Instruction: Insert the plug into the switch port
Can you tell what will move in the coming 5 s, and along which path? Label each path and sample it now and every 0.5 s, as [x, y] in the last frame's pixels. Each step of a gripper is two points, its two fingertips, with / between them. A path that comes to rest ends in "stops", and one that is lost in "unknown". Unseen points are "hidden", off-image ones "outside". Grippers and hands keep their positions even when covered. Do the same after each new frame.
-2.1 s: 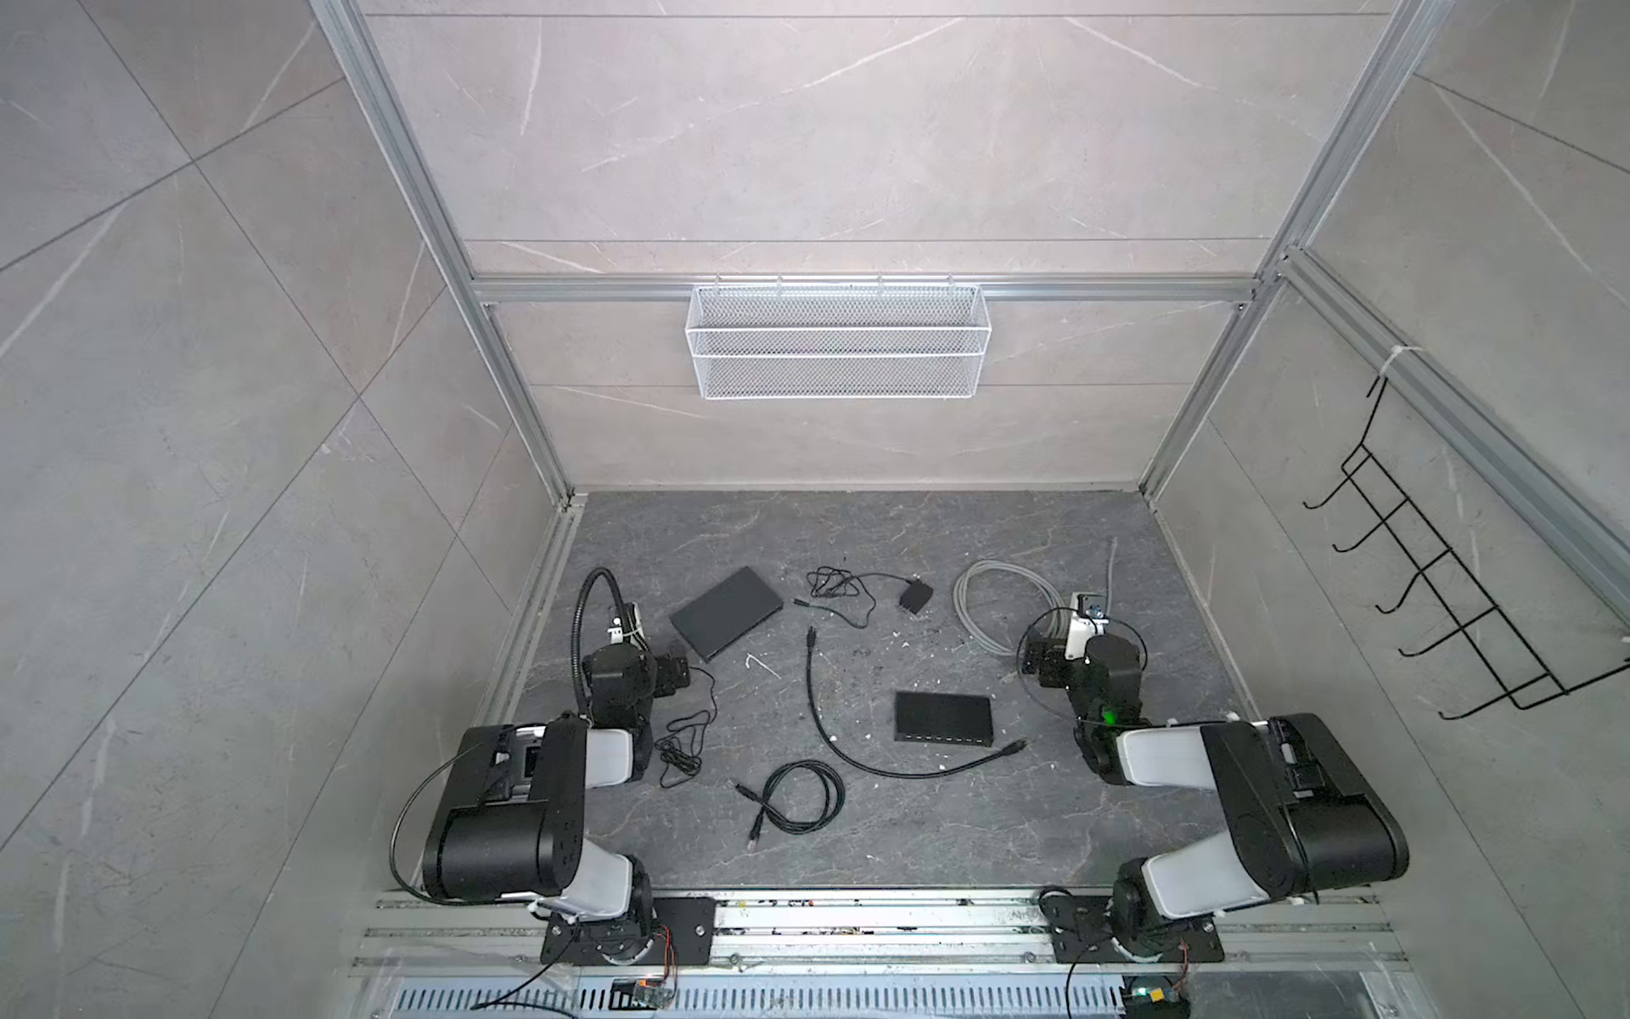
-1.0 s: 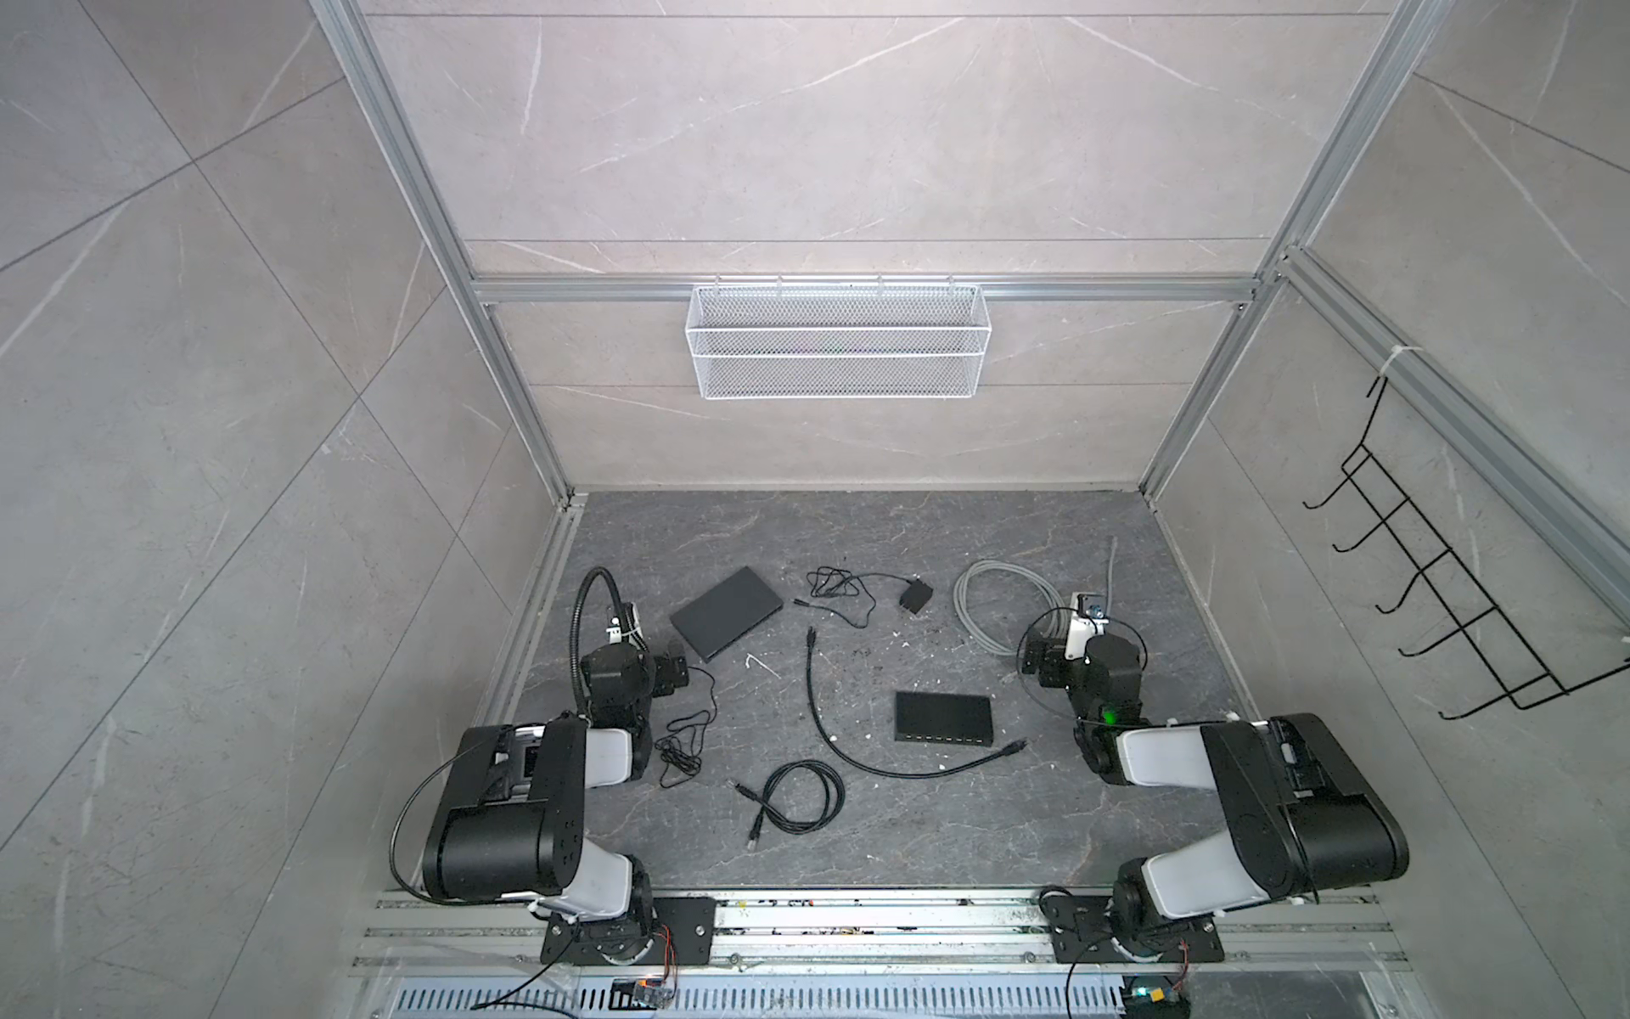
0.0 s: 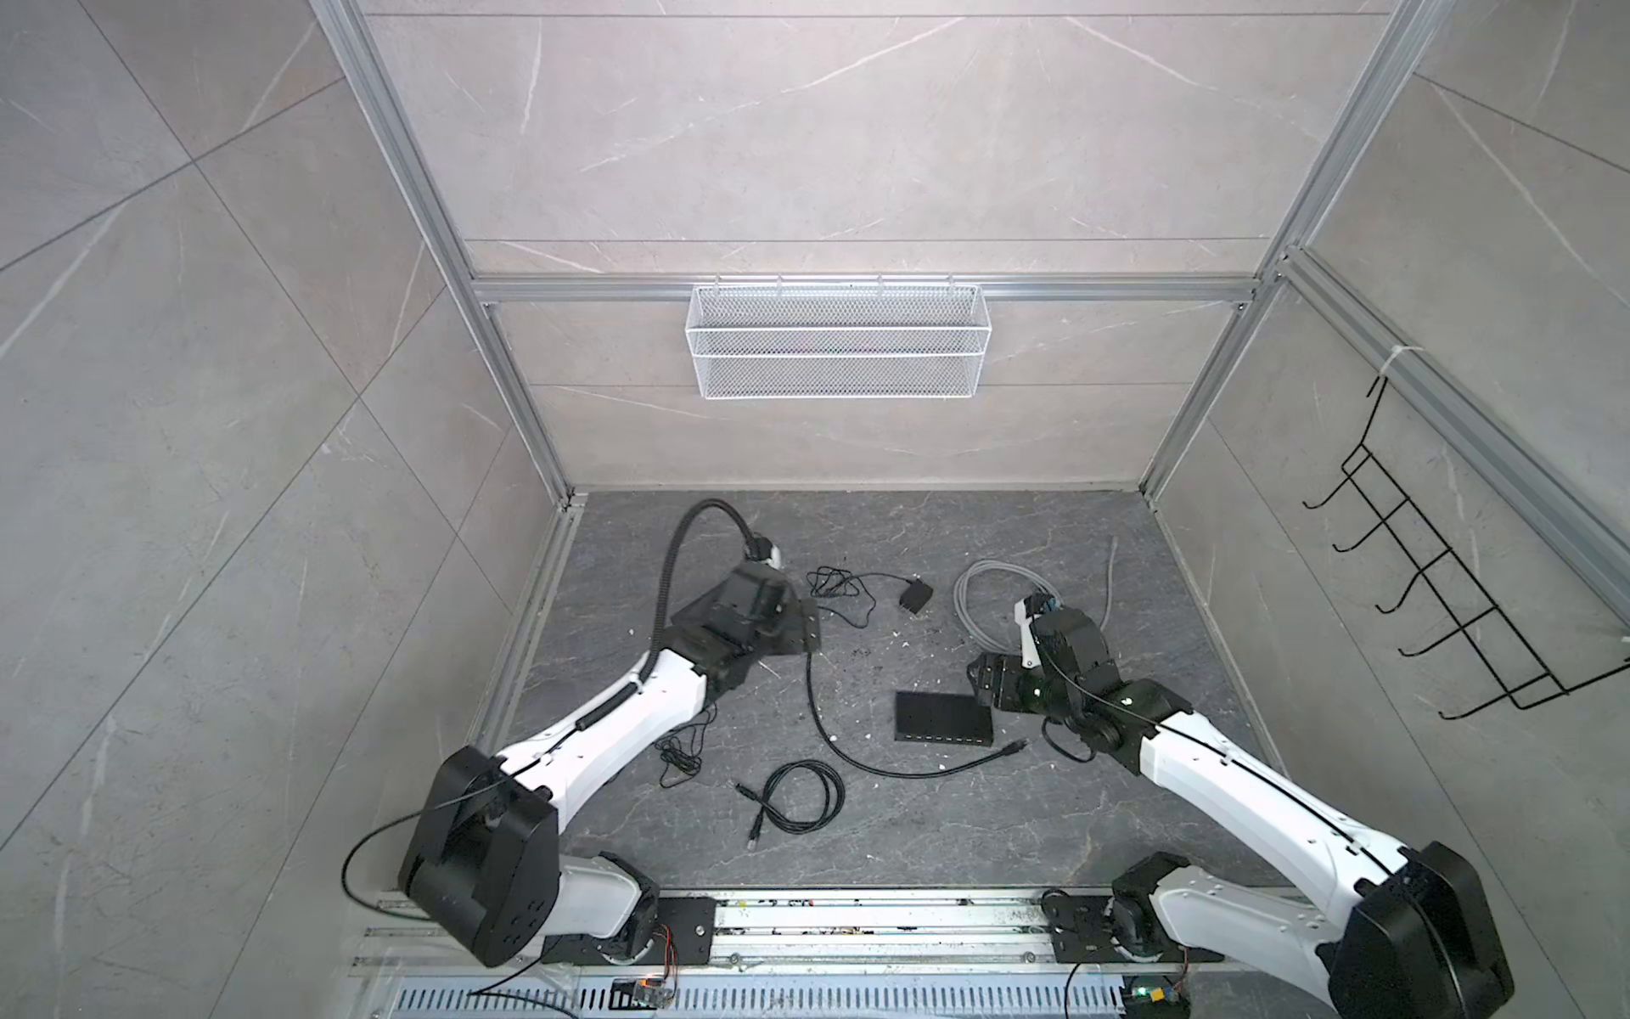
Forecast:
robot's left gripper: [756, 617]/[810, 612] [851, 718]/[895, 718] [885, 720]/[923, 719] [884, 705]/[926, 705] [891, 658]/[933, 663] [879, 609]/[918, 615] [862, 601]/[901, 609] [779, 574]/[807, 584] [793, 591]/[803, 609] stops
robot's right gripper: [969, 671]/[1020, 677] [960, 714]/[996, 723] [948, 708]/[981, 715] [945, 691]/[987, 697] [957, 704]/[1001, 717] [960, 706]/[1004, 719] [958, 696]/[1000, 706] [944, 678]/[977, 682] [946, 688]/[978, 691] [951, 697]/[982, 700] [953, 700]/[985, 702]

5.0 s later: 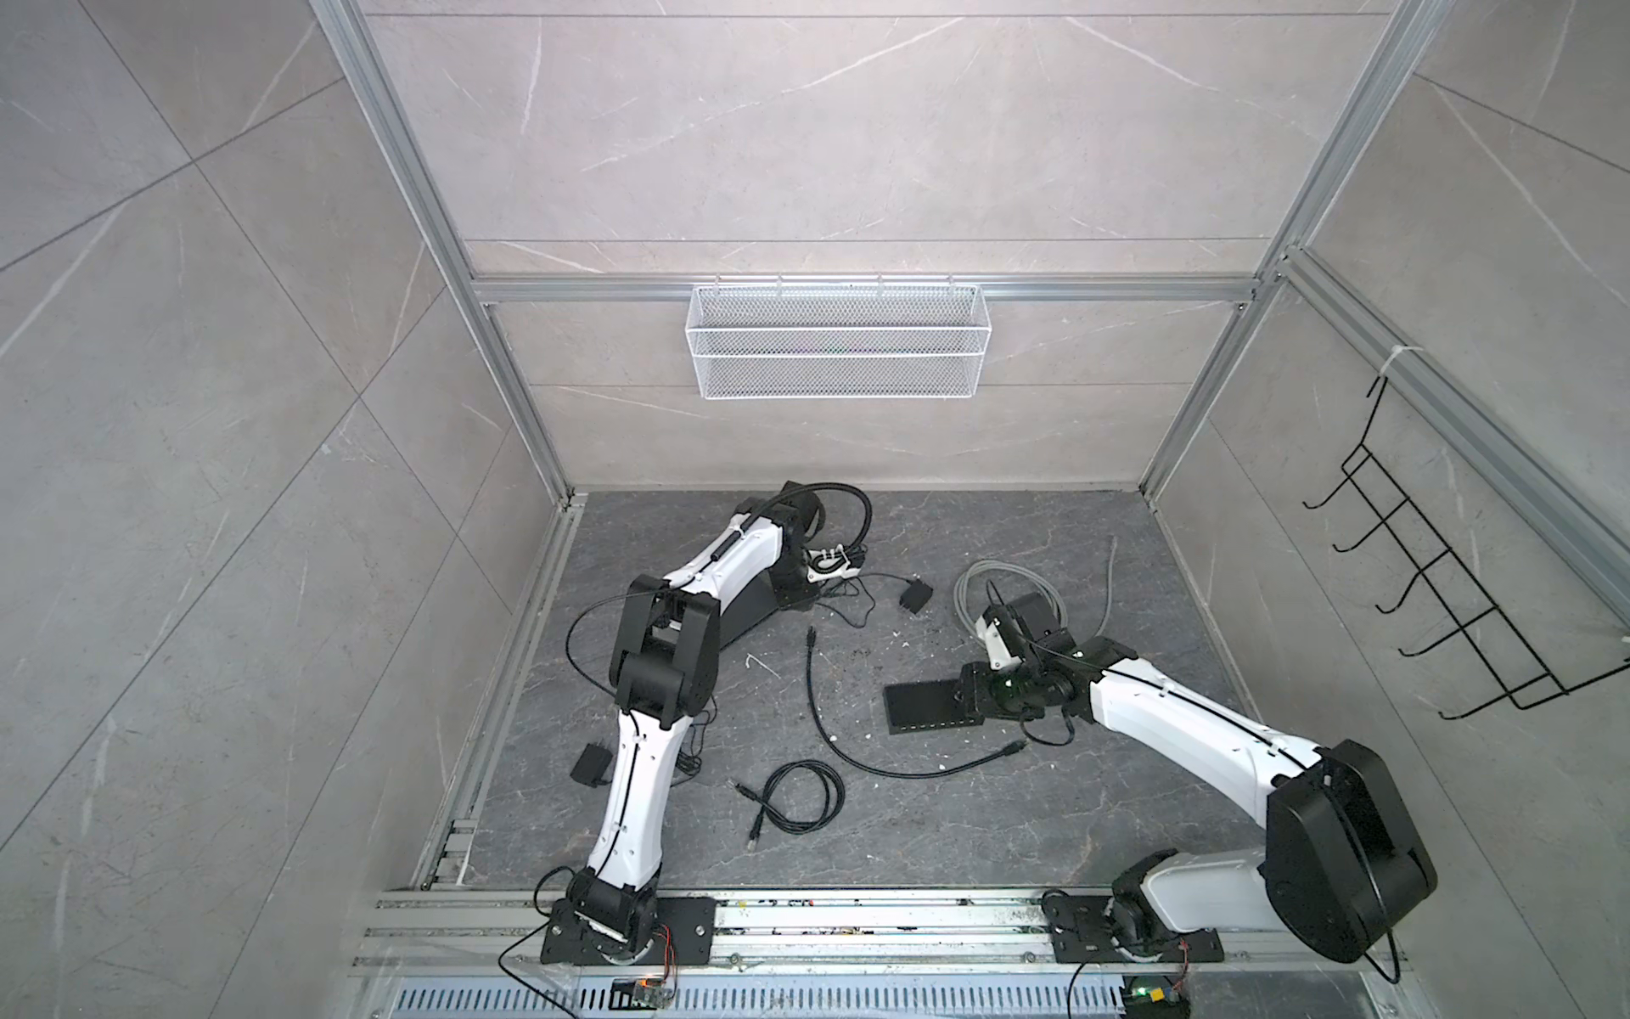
robot's left gripper: [800, 592]/[805, 609] [796, 589]/[802, 606] [793, 600]/[798, 613] [797, 598]/[801, 612] [804, 592]/[808, 606] [798, 604]/[801, 612] [795, 605]/[799, 617] [795, 607]/[797, 615] [796, 610]/[797, 612] [807, 604]/[807, 606] [839, 613]/[840, 616]
robot's right gripper: [953, 700]/[985, 702] [953, 699]/[985, 702] [954, 702]/[984, 704] [953, 703]/[982, 705] [953, 703]/[982, 705] [953, 704]/[980, 705] [949, 700]/[976, 700] [949, 699]/[975, 700] [947, 696]/[972, 696] [897, 617]/[918, 598] [873, 619]/[883, 591]

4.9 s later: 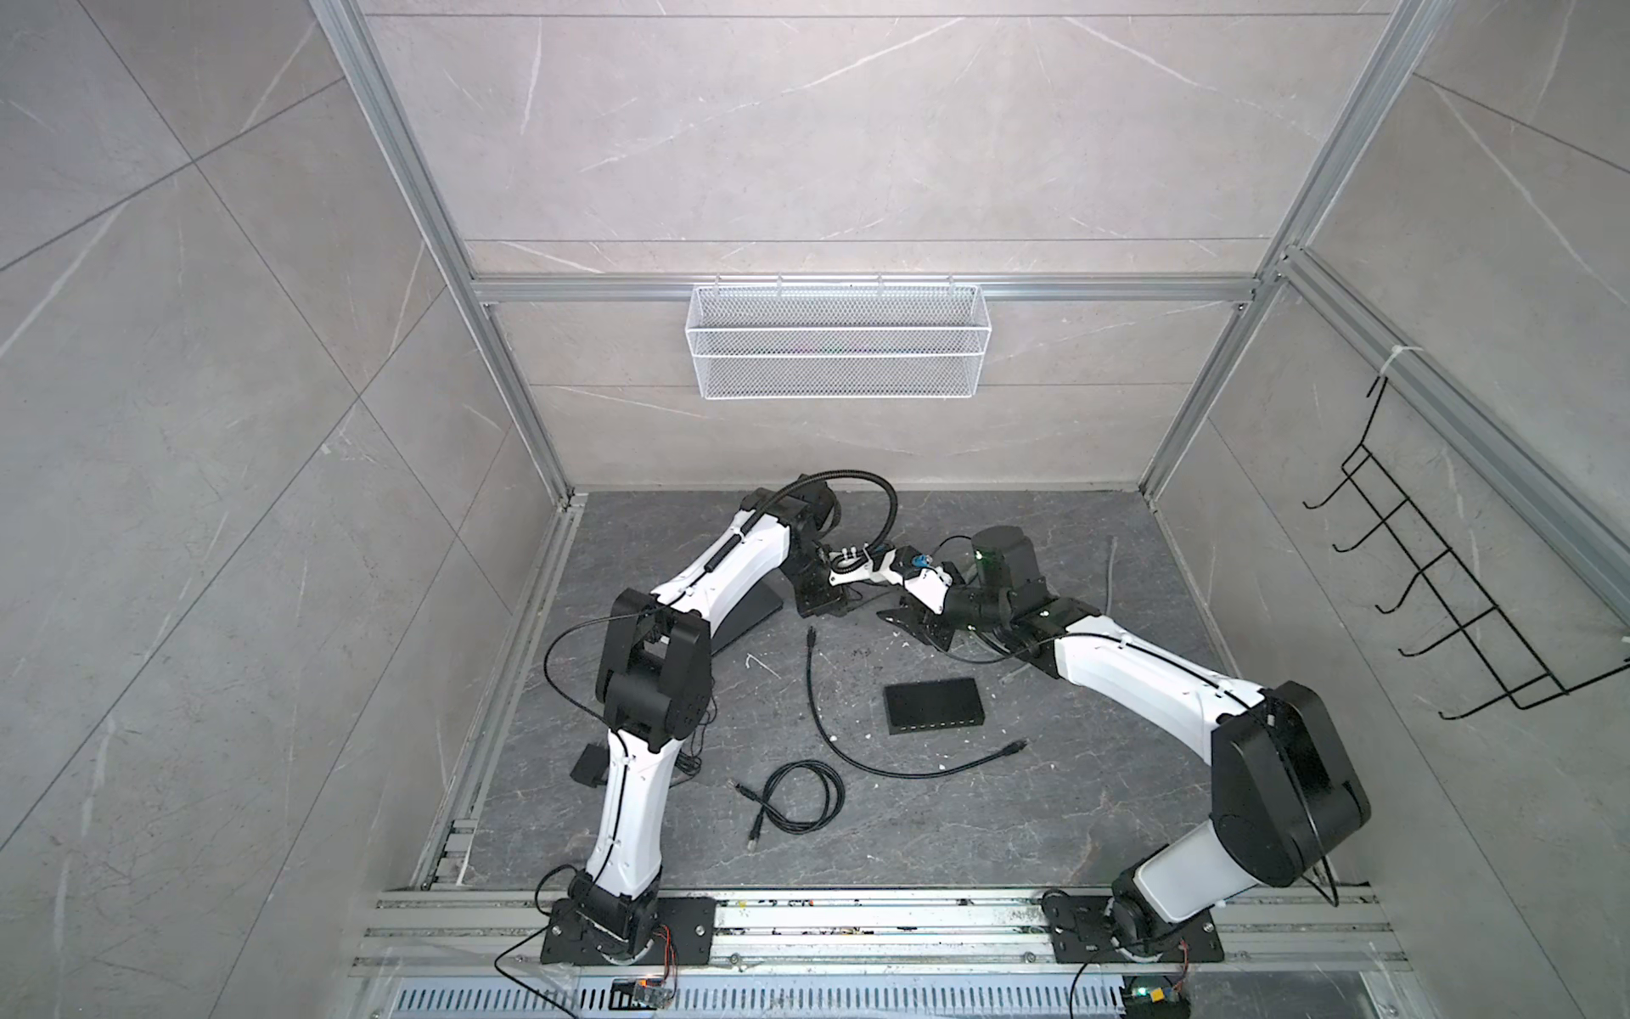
robot's right gripper: [878, 616]/[888, 589] [859, 622]/[867, 594] [848, 619]/[853, 595] [845, 624]/[848, 600] stops

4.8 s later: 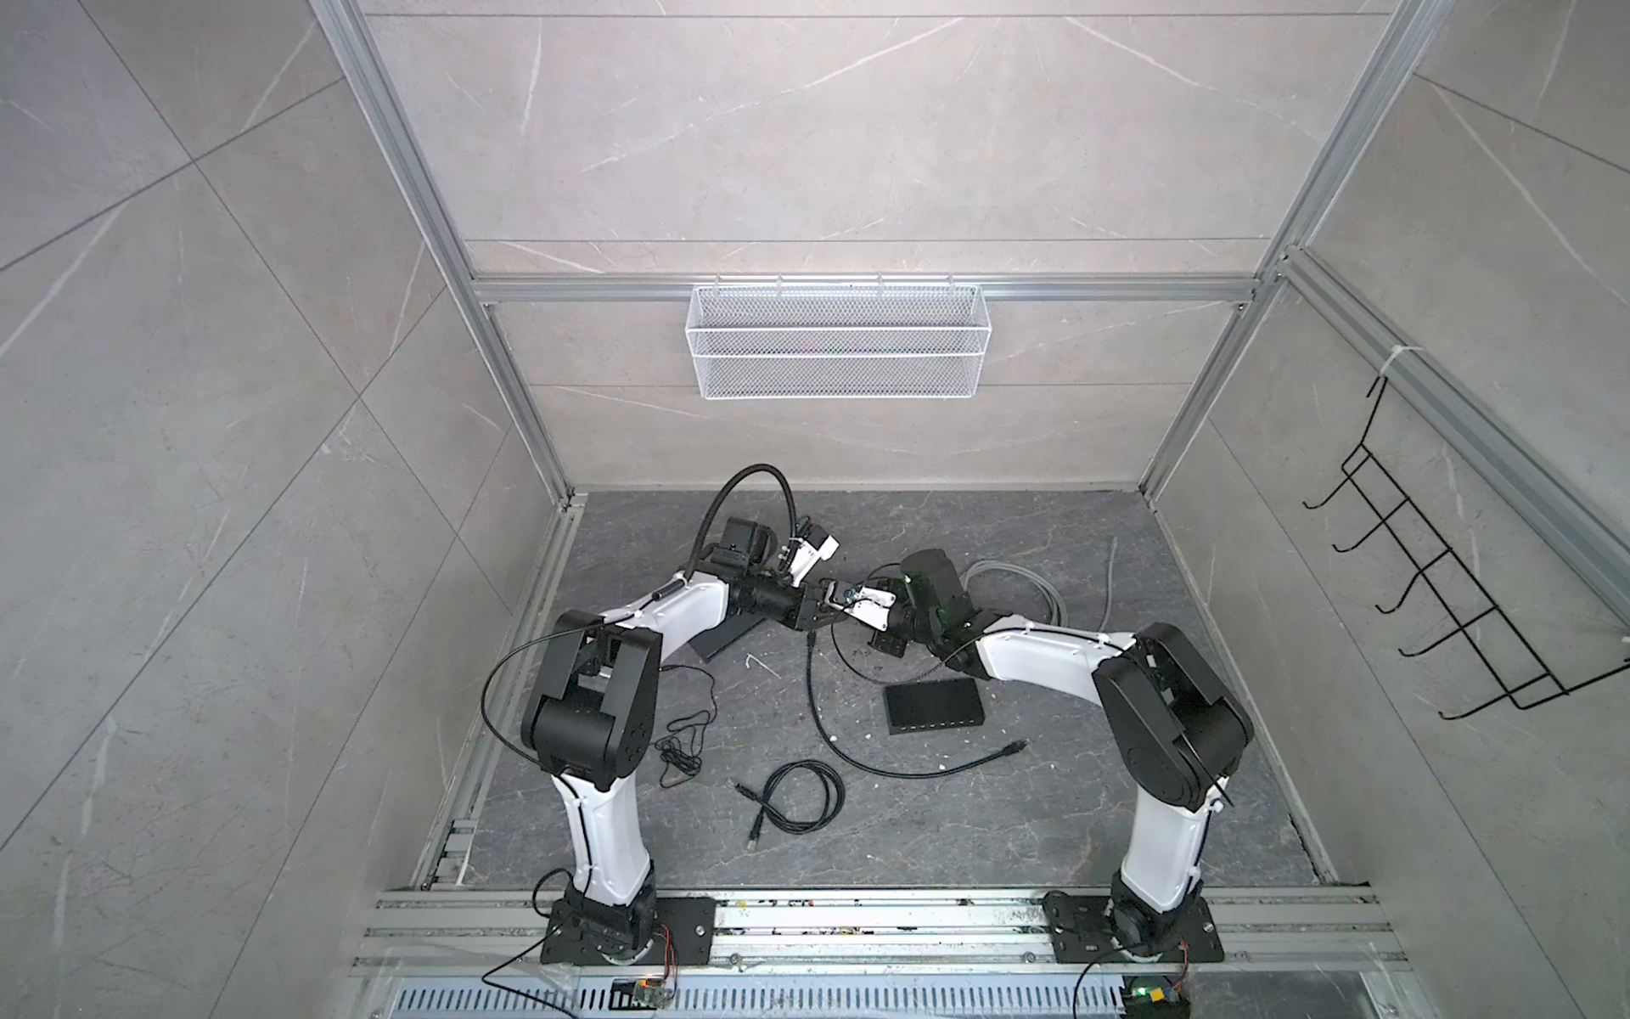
black power adapter with thin cord and plug: [871, 594] [871, 594] [871, 594] [872, 596] [874, 599] [874, 599] [874, 599] [874, 599] [874, 599] [878, 601] [903, 611]
robot's left gripper: [845, 615]/[845, 615] [845, 608]/[850, 611] [847, 611]/[849, 611] [848, 615]/[849, 616] [850, 615]/[851, 615] [850, 614]/[852, 614] [851, 614]/[852, 614] [850, 614]/[852, 614] [846, 610]/[853, 612] [814, 576]/[832, 577] [853, 669]/[876, 670]
robot's right gripper: [850, 613]/[852, 607] [852, 615]/[853, 611] [852, 616]/[853, 610] [872, 609]/[879, 588] [858, 622]/[861, 607] [857, 621]/[859, 608] [856, 618]/[859, 605] [855, 618]/[858, 607] [857, 615]/[859, 609] [886, 607]/[889, 602] [955, 607]/[959, 602]

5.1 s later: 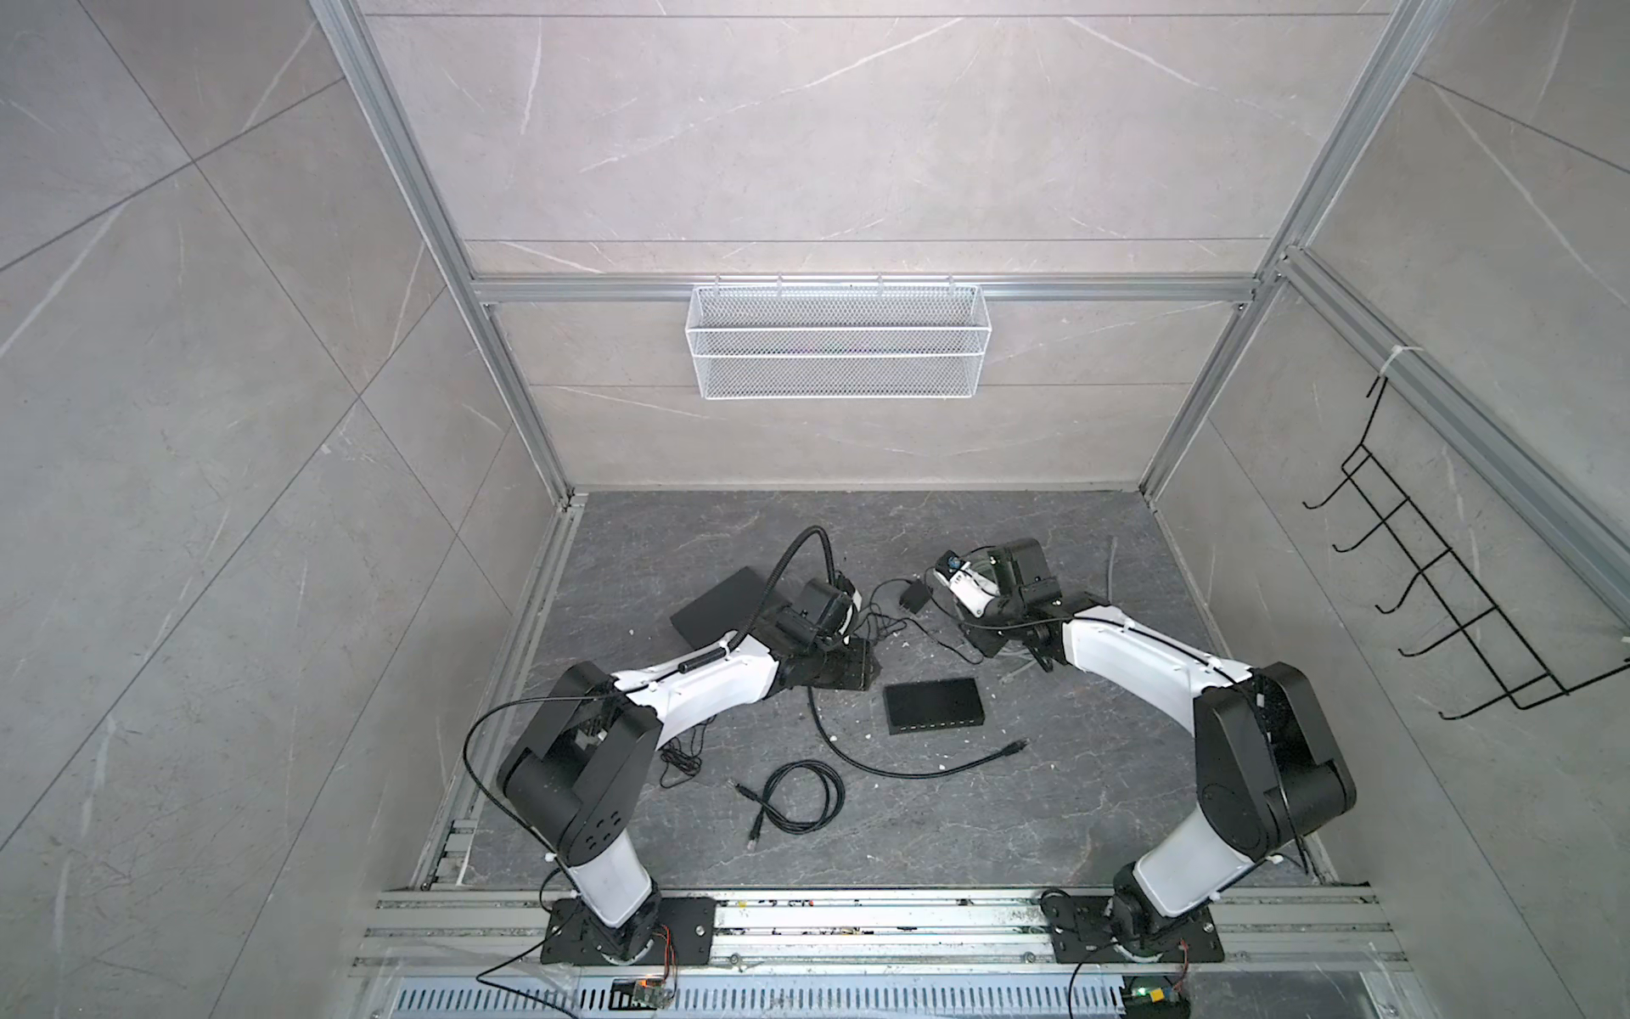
black network switch: [935, 706] [935, 706] [924, 718] [920, 725] [919, 726] [919, 726] [906, 725] [886, 723] [886, 723] [888, 722] [891, 705]
black power adapter with thin cord and plug: [909, 614] [930, 629] [935, 636] [931, 639] [932, 642] [938, 648] stops
robot's left gripper: [853, 671]/[877, 670] [871, 699]/[897, 698] [874, 696]/[900, 692] [852, 688]/[877, 683] [857, 674]/[883, 674] [853, 674]/[879, 673] [856, 682]/[881, 682] [836, 673]/[861, 670] [832, 710]/[859, 707] [840, 717]/[866, 711] [848, 691]/[872, 684]
robot's right gripper: [966, 618]/[970, 613] [987, 668]/[991, 664] [968, 692]/[972, 689] [945, 700]/[948, 697] [980, 706]/[983, 703] [989, 726]/[993, 723] [978, 743]/[982, 741] [924, 700]/[926, 699] [960, 721]/[964, 719] [955, 742]/[958, 740] [942, 739]/[945, 738]

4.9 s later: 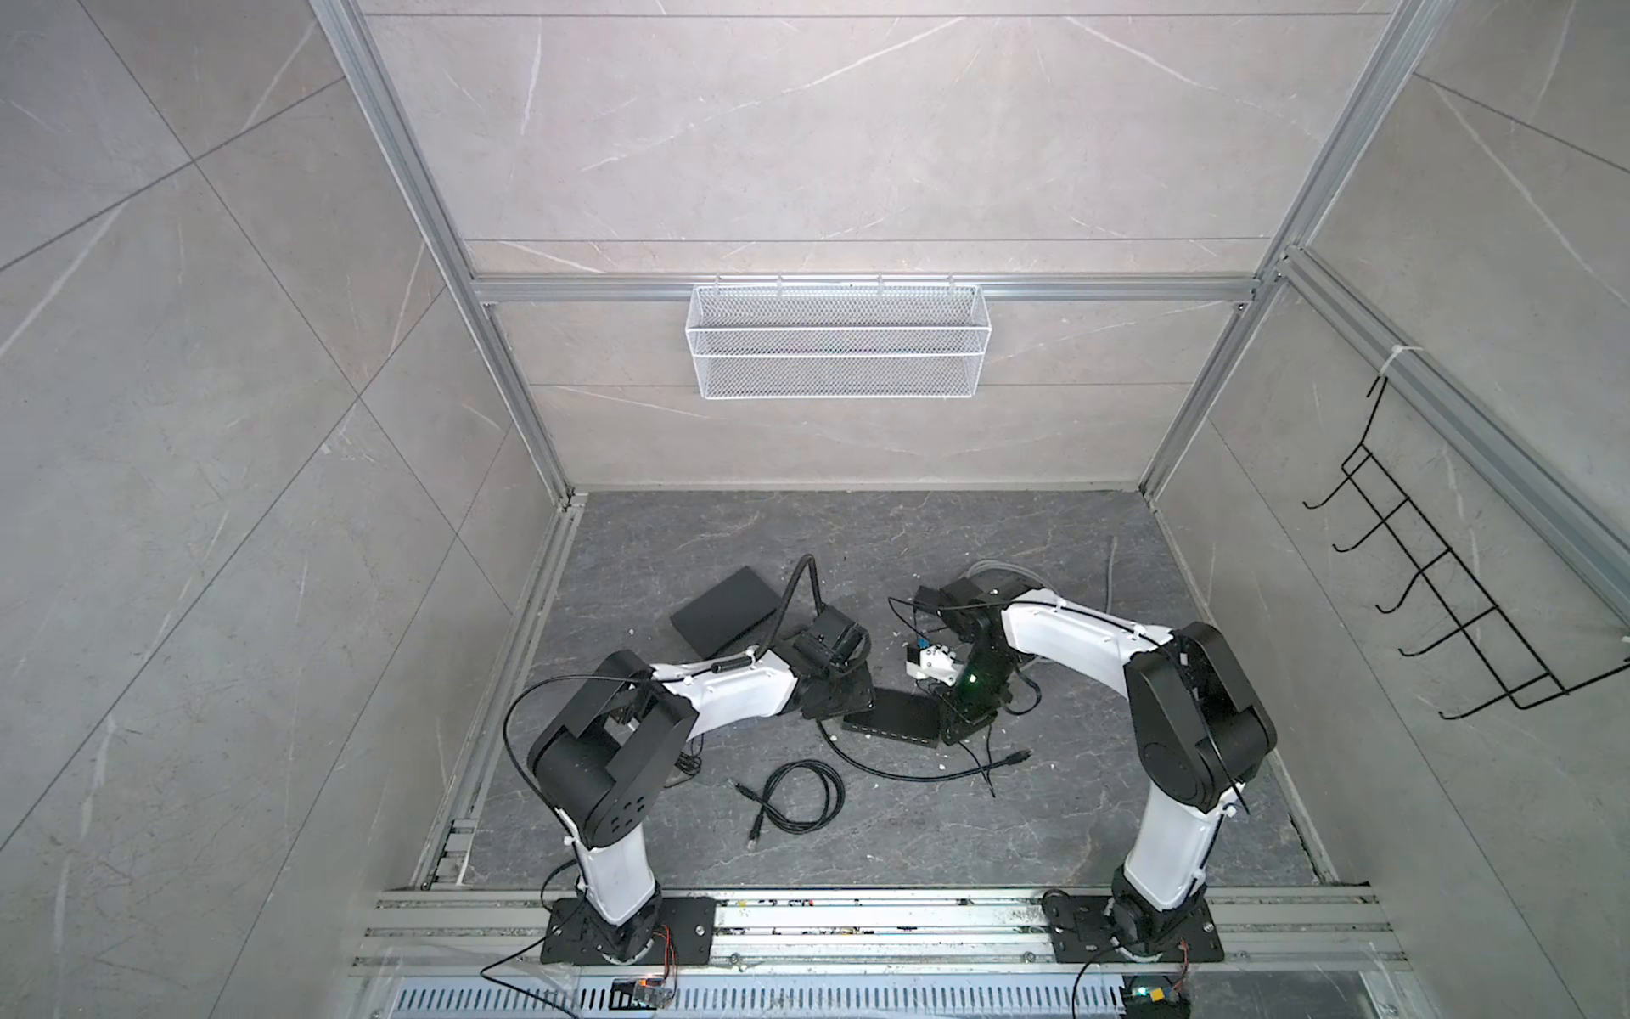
black network switch: [894, 716] [877, 661] [872, 653] stops
robot's left gripper: [848, 703]/[873, 697] [835, 641]/[858, 633] [830, 626]/[854, 624] [830, 617]/[853, 616] [836, 611]/[859, 610] [834, 619]/[855, 618] [839, 615]/[860, 614] [832, 620]/[853, 619] stops
robot's right gripper: [947, 743]/[950, 741] [922, 691]/[924, 689] [947, 694]/[949, 692] [934, 679]/[935, 675] stops

